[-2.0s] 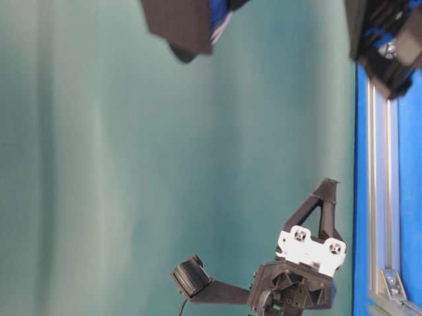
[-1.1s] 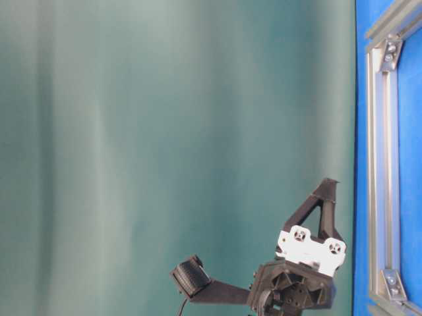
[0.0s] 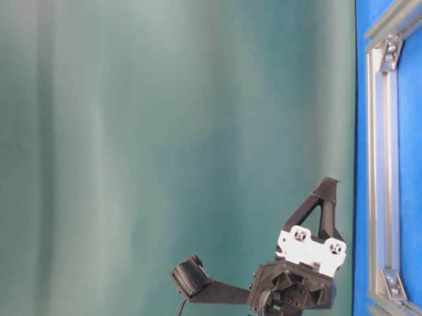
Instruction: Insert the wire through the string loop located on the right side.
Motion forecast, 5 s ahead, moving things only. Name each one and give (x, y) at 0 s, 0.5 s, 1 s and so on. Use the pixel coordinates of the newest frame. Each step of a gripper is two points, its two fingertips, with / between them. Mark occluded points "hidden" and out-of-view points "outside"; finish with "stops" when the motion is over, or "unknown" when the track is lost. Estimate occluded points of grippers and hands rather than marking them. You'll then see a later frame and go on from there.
left gripper: (338, 180)/(335, 180) (338, 180)/(335, 179) (338, 180)/(336, 179) (339, 179)/(336, 179) (339, 179)/(336, 178) (339, 178)/(336, 178) (343, 176)/(340, 176) (359, 168)/(355, 167) outside outside outside

